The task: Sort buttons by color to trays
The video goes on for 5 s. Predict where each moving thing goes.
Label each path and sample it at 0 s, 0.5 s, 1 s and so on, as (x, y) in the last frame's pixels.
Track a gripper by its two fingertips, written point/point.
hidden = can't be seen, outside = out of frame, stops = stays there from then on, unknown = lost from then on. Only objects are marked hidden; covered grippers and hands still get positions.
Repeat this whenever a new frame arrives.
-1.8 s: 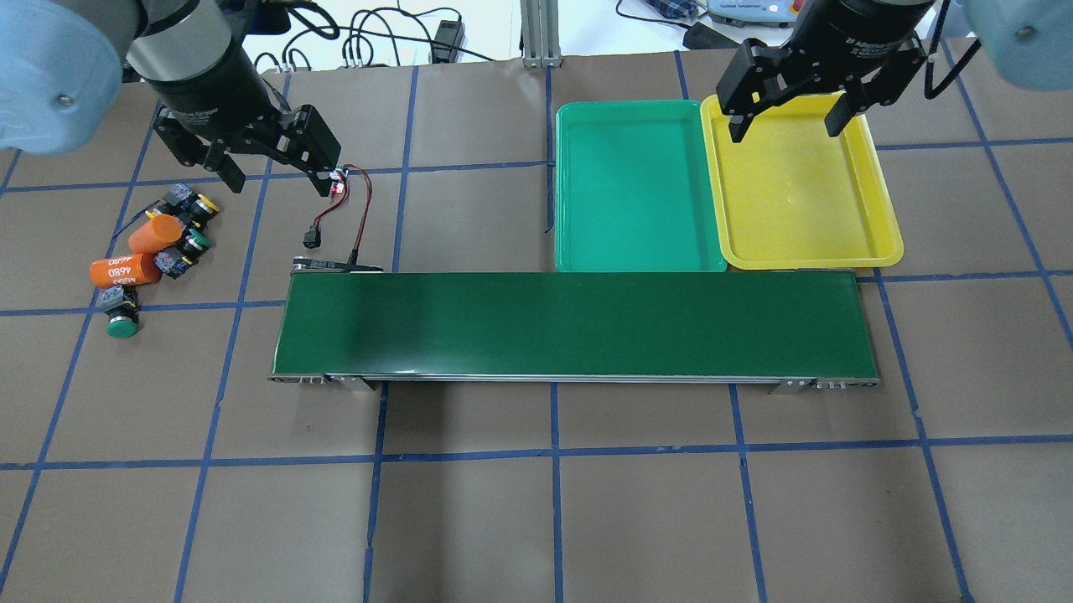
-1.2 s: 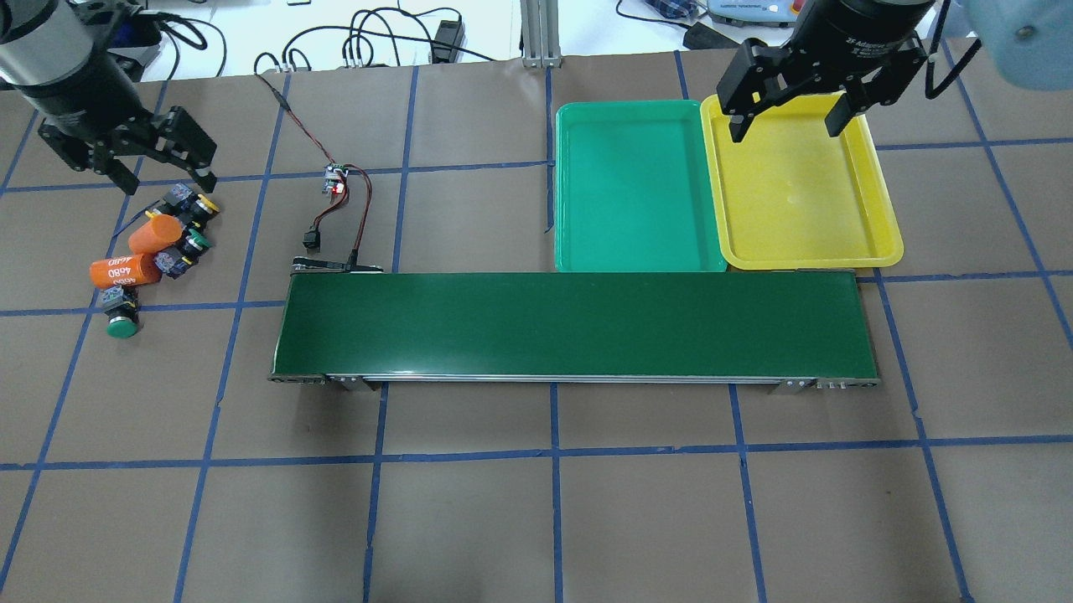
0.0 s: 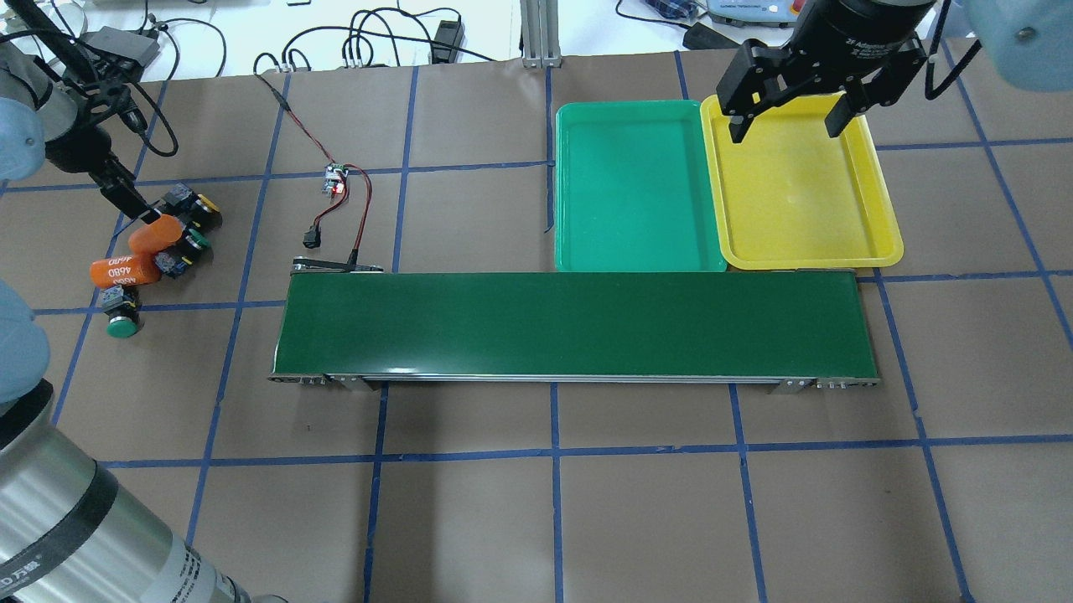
plain orange cylinder: (154, 235) (154, 235) (154, 235) (148, 238) (210, 221) (317, 264) (332, 290) (347, 314) (359, 318) (371, 323) (384, 326)
robot's left gripper: (132, 193)/(149, 231) (144, 212)/(155, 249) (165, 217)/(174, 245) (160, 216)/(167, 236) (229, 204)/(238, 225) (337, 249)/(344, 277) (347, 279)/(353, 311) (364, 299)/(372, 330) (359, 274)/(376, 323) (244, 236)/(267, 274) (183, 238)/(209, 265)

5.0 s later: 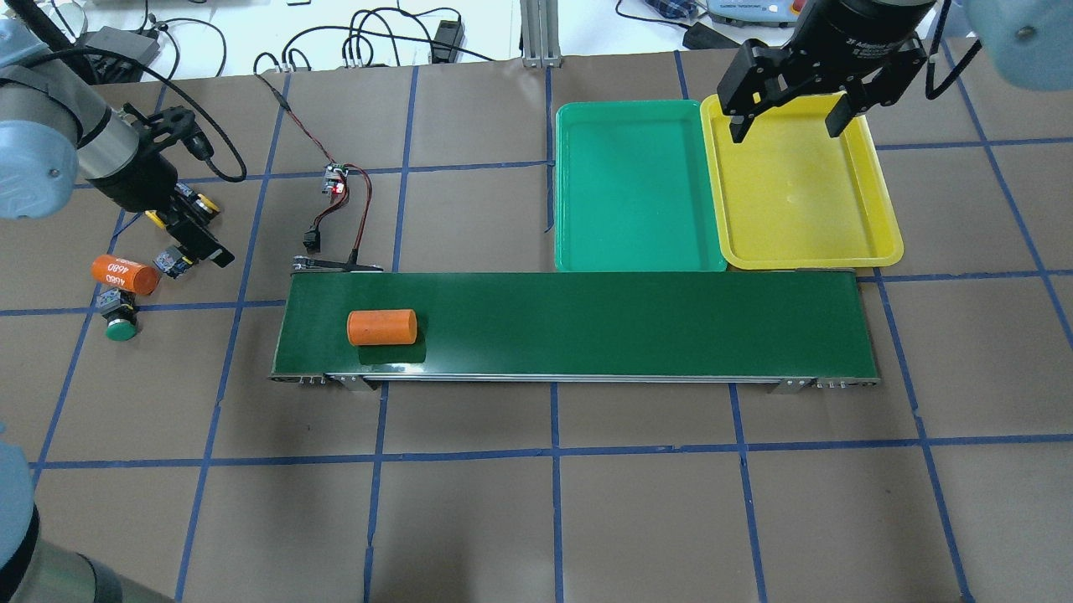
plain orange cylinder: (382, 327) (399, 324) (413, 319) (426, 317) (439, 317) (451, 317) (465, 317) (478, 317) (491, 317) (502, 317) (517, 317)
green push button: (183, 253) (183, 253) (183, 253) (183, 254) (183, 255) (183, 256) (188, 259) (222, 272) (298, 299) (336, 307) (352, 298)
robot's left gripper: (185, 236)/(211, 264) (173, 246)/(205, 267) (159, 255)/(194, 277) (159, 250)/(194, 273) (152, 237)/(188, 260) (162, 247)/(195, 269) (181, 270)/(195, 278) (193, 278)/(214, 282) (288, 308)/(314, 307) (329, 314)/(355, 313) (328, 298)/(367, 295)

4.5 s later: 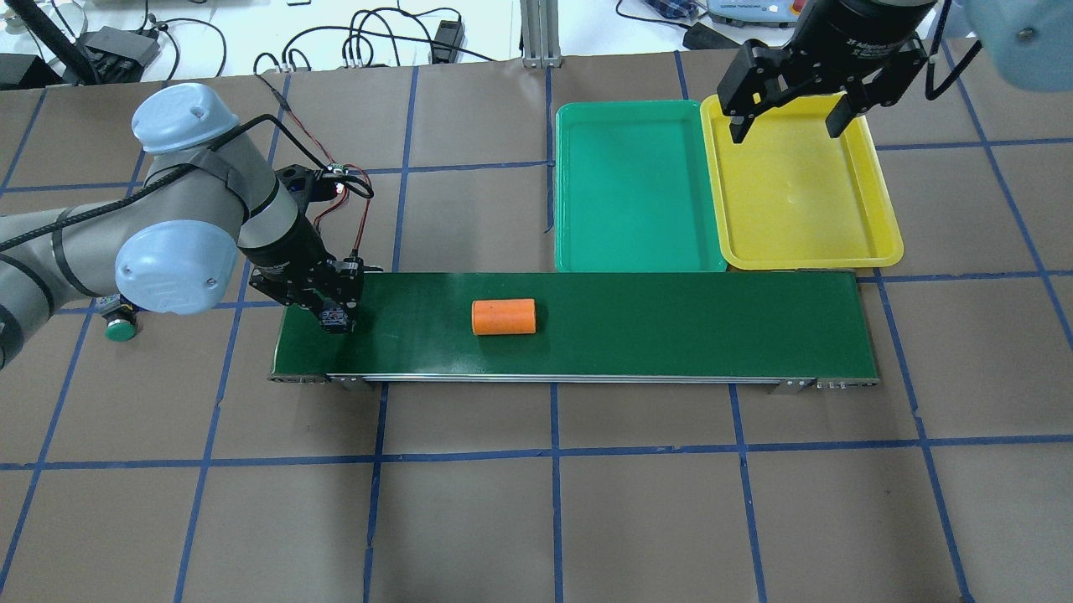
plain orange cylinder: (503, 317) (518, 317) (532, 317) (541, 317) (560, 317) (572, 317) (584, 317) (597, 317) (610, 317) (621, 317) (634, 317)
green push button: (339, 307) (354, 297) (368, 295) (376, 295) (392, 295) (405, 295) (417, 295) (428, 295) (440, 295) (450, 295) (463, 295)
yellow push button: hidden hidden (169, 203) (169, 203) (169, 203) (169, 203) (169, 203) (169, 200) (168, 197) (221, 226) (301, 275)
robot's left gripper: (330, 312)/(356, 311) (326, 297)/(368, 295) (232, 235)/(290, 233) (152, 182)/(200, 193) (154, 169)/(194, 185) (152, 179)/(191, 194) (141, 191)/(179, 207) (159, 204)/(180, 213) (157, 203)/(170, 208) (215, 229)/(233, 231) (299, 294)/(321, 293)

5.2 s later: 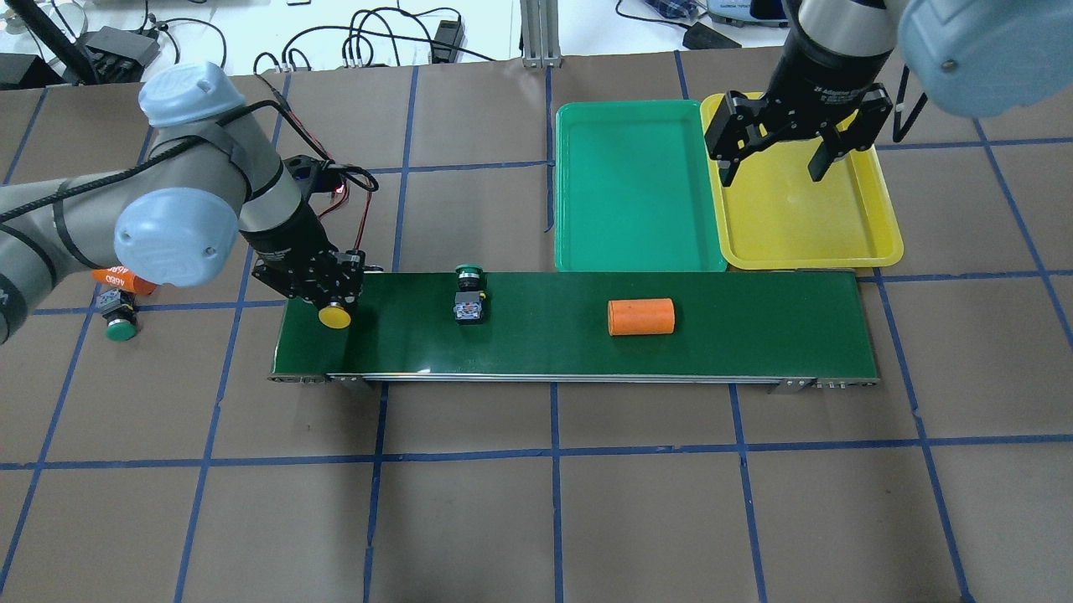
plain orange cylinder: (640, 317) (652, 317) (663, 317) (678, 317) (693, 317) (706, 317) (720, 317) (733, 317) (747, 317) (760, 317) (773, 317)
green push button: (469, 295) (480, 295) (491, 295) (505, 295) (520, 295) (532, 295) (545, 295) (558, 295) (570, 295) (582, 295) (595, 295)
yellow push button: (340, 300) (356, 303) (371, 306) (386, 307) (401, 307) (413, 307) (425, 307) (437, 307) (450, 307) (463, 307) (475, 307)
yellow push button: hidden hidden hidden hidden (193, 216) (194, 216) (218, 215) (242, 213) (281, 234) (331, 272) (369, 296)
robot's left gripper: (331, 310)/(353, 309) (347, 308)/(379, 307) (276, 241)/(335, 243) (201, 172)/(247, 189) (177, 176)/(215, 197) (175, 205)/(211, 224) (183, 224)/(214, 240) (207, 227)/(224, 233) (298, 250)/(321, 251) (339, 299)/(366, 298) (350, 301)/(385, 299)
robot's right gripper: (727, 180)/(809, 176) (720, 232)/(798, 228) (720, 269)/(791, 258) (723, 301)/(790, 283) (720, 306)/(789, 293) (716, 296)/(789, 291) stops

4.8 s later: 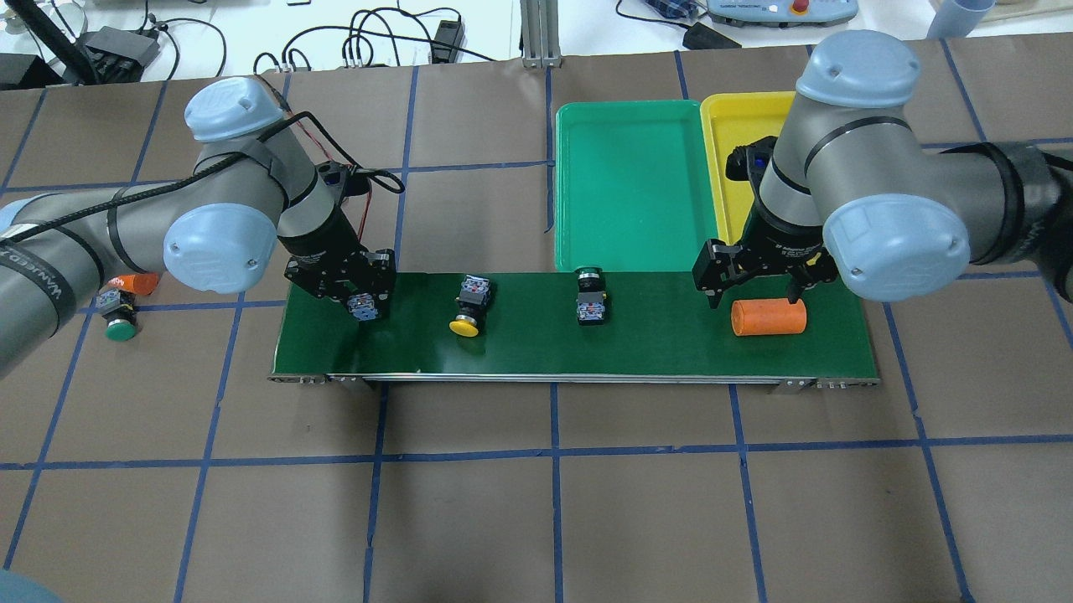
plain orange cylinder: (768, 317) (782, 317) (796, 317) (810, 317) (824, 317) (838, 317) (853, 319) (871, 324) (880, 321) (883, 311) (885, 302)
green push button: (590, 295) (604, 295) (617, 295) (631, 295) (644, 295) (658, 295) (672, 295) (686, 295) (700, 295) (712, 295) (725, 295)
green push button: (117, 315) (117, 315) (117, 315) (117, 315) (117, 315) (117, 315) (115, 312) (111, 306) (159, 296) (248, 282) (334, 272)
yellow push button: (471, 307) (483, 307) (495, 307) (509, 307) (523, 307) (537, 307) (550, 307) (564, 307) (577, 307) (589, 307) (601, 307)
yellow push button: (364, 296) (377, 296) (391, 296) (404, 296) (418, 296) (431, 296) (444, 296) (457, 296) (470, 296) (482, 296) (494, 296)
robot's left gripper: (357, 307)/(384, 306) (286, 266)/(345, 268) (138, 267)/(186, 281) (77, 275)/(118, 299) (75, 296)/(110, 323) (71, 320)/(123, 320) (92, 321)/(145, 312) (112, 318)/(137, 314) (105, 306)/(132, 303) (192, 265)/(221, 260) (333, 280)/(360, 281)
robot's right gripper: (714, 300)/(786, 297) (714, 299)/(785, 296) (713, 299)/(785, 296) (711, 301)/(782, 298) (706, 310)/(775, 307) (705, 309)/(774, 306) (705, 309)/(774, 307) (704, 307)/(773, 304) (700, 300)/(768, 299) (698, 304)/(762, 303) (701, 318)/(752, 317)

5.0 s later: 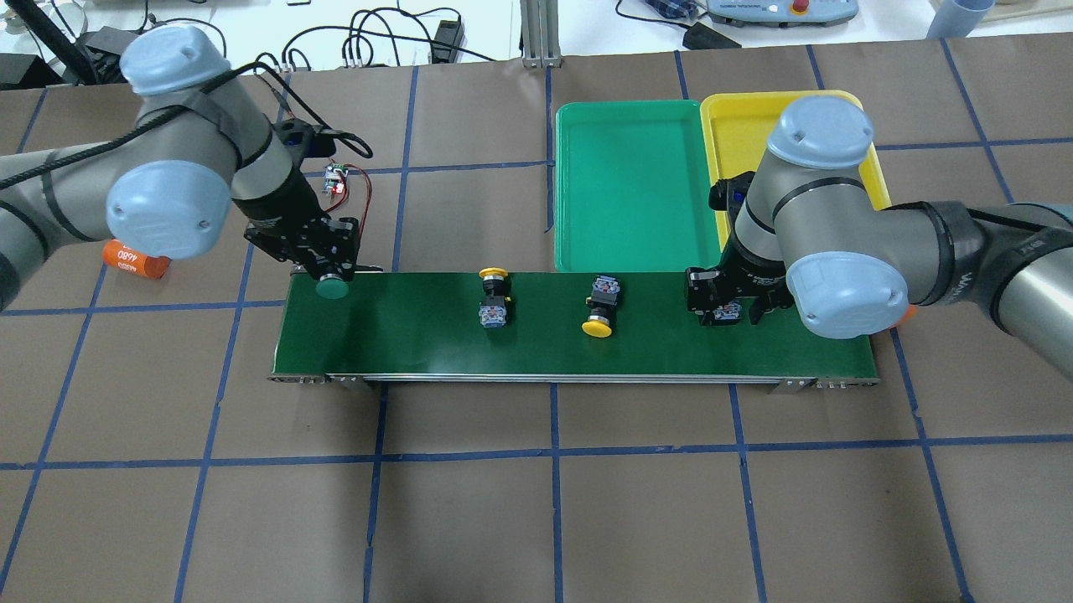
green push button: (724, 295) (727, 287) (723, 243) (679, 220) (642, 201) stops
green push button: (330, 270) (376, 299) (388, 310) (402, 310) (416, 310) (428, 310) (440, 310) (452, 310) (464, 310) (476, 310) (486, 310)
yellow push button: (600, 307) (614, 307) (623, 307) (637, 307) (651, 307) (664, 307) (677, 307) (688, 305) (709, 291) (756, 247) (800, 206)
yellow push button: (493, 296) (506, 296) (514, 296) (528, 296) (542, 296) (555, 296) (568, 296) (580, 296) (592, 296) (603, 296) (614, 296)
robot's left gripper: (325, 276)/(353, 277) (368, 303)/(396, 307) (305, 262)/(364, 267) (166, 224)/(221, 234) (116, 212)/(159, 229) (111, 229)/(159, 236) (105, 238)/(158, 235) (98, 235)/(154, 221) (102, 260)/(155, 235) (115, 270)/(152, 250) (121, 259)/(149, 245)
robot's right gripper: (700, 317)/(754, 316) (712, 310)/(740, 309) (703, 229)/(730, 228) (669, 197)/(695, 195) (653, 201)/(710, 196) (671, 232)/(733, 228) (668, 266)/(733, 271) (666, 297)/(715, 304) (683, 288)/(712, 290) (734, 217)/(762, 216) (781, 205)/(809, 201)

